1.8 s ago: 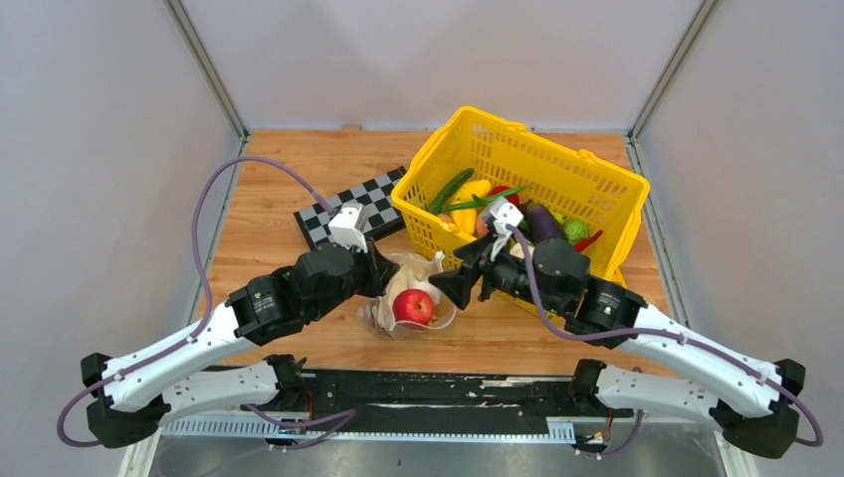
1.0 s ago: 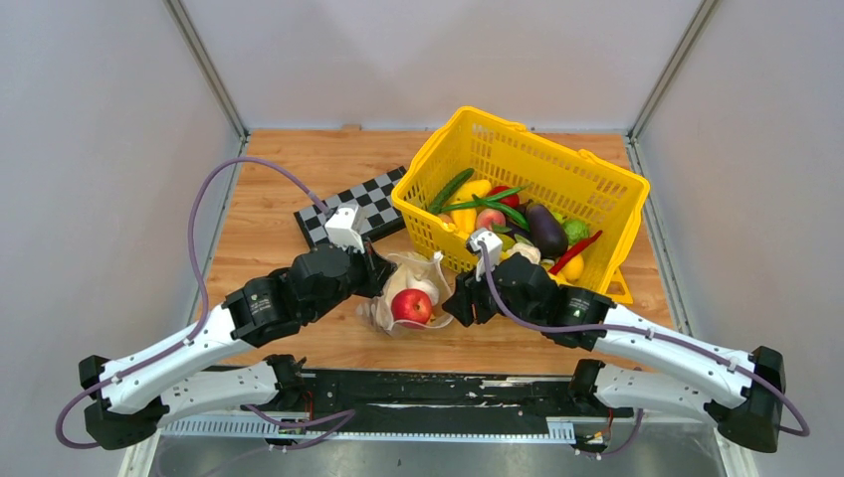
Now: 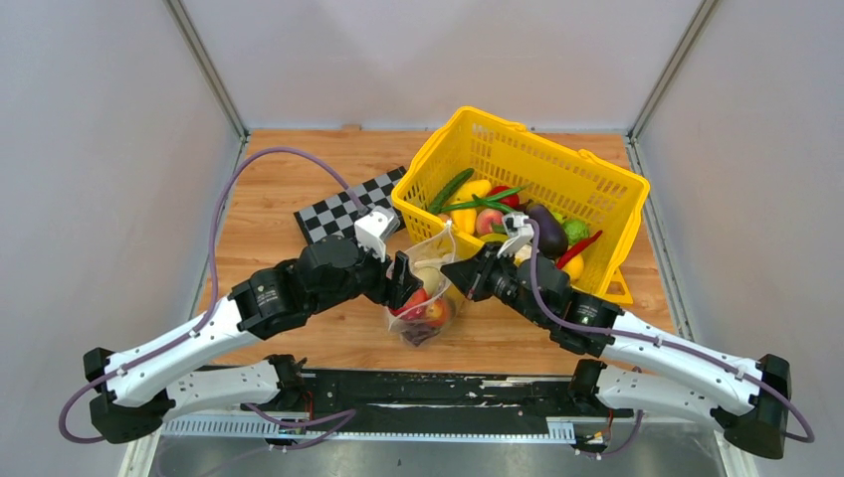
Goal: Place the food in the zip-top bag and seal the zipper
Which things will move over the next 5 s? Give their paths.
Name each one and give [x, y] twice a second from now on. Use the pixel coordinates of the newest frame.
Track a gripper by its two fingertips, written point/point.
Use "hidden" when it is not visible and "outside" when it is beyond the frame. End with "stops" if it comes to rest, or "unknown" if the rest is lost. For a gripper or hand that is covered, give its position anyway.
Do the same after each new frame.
clear zip-top bag with food: [425, 289] [425, 288] [425, 287] [426, 287] [424, 288] [420, 289] [418, 293] [418, 325] [415, 331] [409, 334] [405, 333]
yellow basket of produce: [520, 208] [520, 208] [520, 208] [520, 208] [520, 208] [522, 205] [538, 186] stops
robot's left gripper: [397, 266]/[422, 282] [386, 271]/[414, 297] [387, 301]/[415, 327] [398, 305]/[415, 316] [404, 308]/[404, 308] [390, 302]/[390, 302] [400, 309]/[400, 309] [396, 323]/[396, 323] [388, 323]/[388, 323] [380, 324]/[380, 324] [374, 316]/[374, 316]
robot's right gripper: [443, 267]/[444, 267] [447, 260]/[448, 260] [445, 257]/[446, 257] [445, 257]/[446, 257] [440, 259]/[447, 258] [463, 273]/[472, 269] [504, 238]/[514, 236] [474, 280]/[489, 250] [473, 308]/[476, 268] [468, 317]/[466, 282] [465, 319]/[462, 287]

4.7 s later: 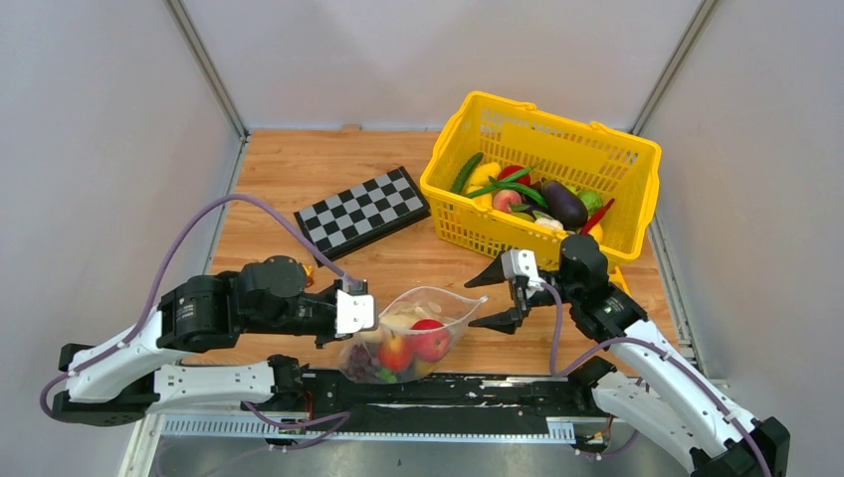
clear zip-top bag with food: [406, 336] [404, 331] [402, 328] [400, 327] [404, 322] [415, 308] [426, 295] stops
robot's left gripper: [379, 323]/[379, 323] [375, 315]/[375, 315] [374, 314]/[374, 314] [376, 317]/[376, 317] [376, 317]/[376, 317] [376, 299]/[376, 299] [365, 273]/[376, 288] [392, 253]/[415, 295] [441, 256]/[455, 302] [456, 256]/[465, 302] [446, 258]/[453, 288]
robot's right gripper: [468, 322]/[463, 287] [463, 315]/[461, 282] [458, 300]/[457, 285] [456, 299]/[455, 278] [455, 289]/[455, 286] [472, 272]/[472, 271] [472, 275]/[473, 274] stops

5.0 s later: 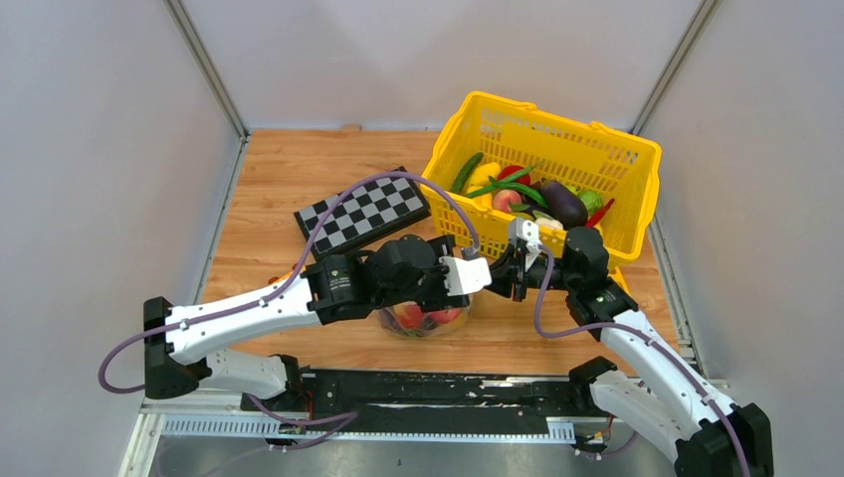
robot's left gripper: [447, 256]/[455, 289] [449, 276]/[450, 280] [450, 281]/[450, 281] [449, 283]/[449, 283] [449, 283]/[449, 283] [449, 283]/[449, 283] [449, 284]/[449, 284] [453, 267]/[459, 292] [480, 273]/[482, 287] [485, 278]/[486, 285] [483, 279]/[484, 286]

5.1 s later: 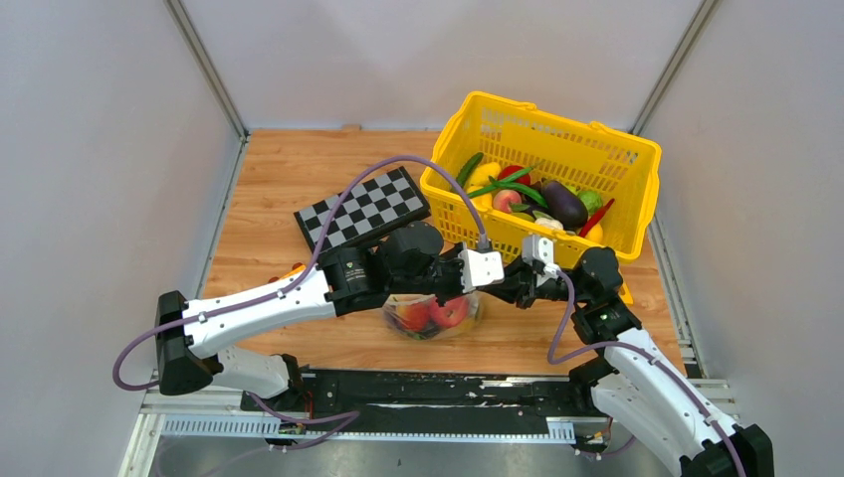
robot's left gripper: [483, 280]/[484, 285] [481, 280]/[481, 282] [459, 279]/[459, 280] [435, 279]/[435, 280] [431, 279]/[432, 280] [432, 279]/[432, 280] [431, 279]/[432, 280] [432, 280]/[432, 281] [434, 282]/[434, 283] [433, 282]/[433, 283] [414, 281]/[414, 282]
robot's right gripper: [472, 284]/[472, 283] [472, 283]/[472, 282] [472, 280]/[472, 279] [472, 279]/[472, 278] [472, 275]/[473, 270] [476, 284]/[482, 256] [481, 283]/[486, 250] [474, 283]/[476, 251] [451, 290]/[449, 262] [447, 278]/[447, 277] [457, 267]/[457, 266]

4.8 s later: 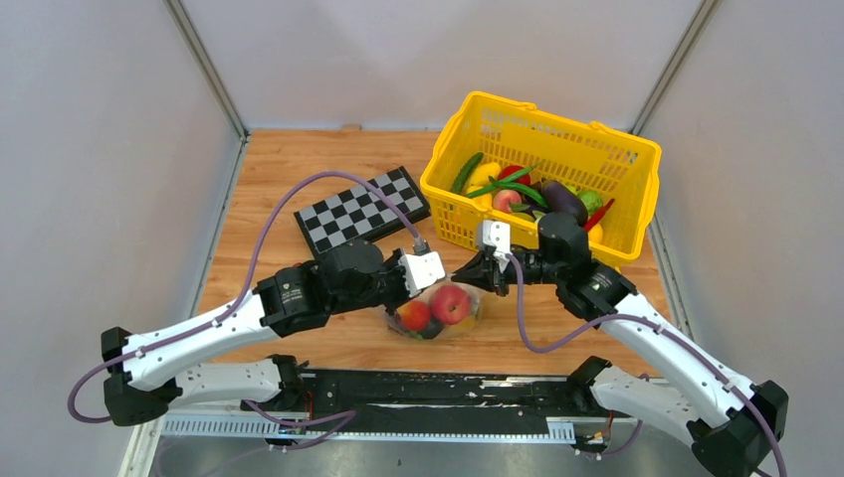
clear zip-top bag with food: [434, 306] [437, 301] [430, 304] [427, 306] [431, 304] [435, 301] [437, 282] [427, 281] [416, 298] stops
robot's left gripper: [427, 281]/[428, 282] [398, 280]/[398, 281] [401, 283]/[402, 284] [406, 284]/[407, 285] [401, 281]/[401, 282] [382, 277]/[383, 278] [358, 254]/[386, 287] [327, 238]/[365, 262] [313, 236]/[355, 254] [327, 240]/[367, 258] [317, 243]/[358, 256]
robot's right gripper: [452, 275]/[452, 274] [459, 263]/[459, 262] [449, 279]/[451, 255] [426, 294]/[424, 275] [423, 275]/[423, 274] [434, 268]/[434, 267] [437, 257]/[437, 256] [420, 234]/[420, 232] [421, 316]/[420, 297] [408, 295]/[416, 280] [415, 277]/[427, 260]

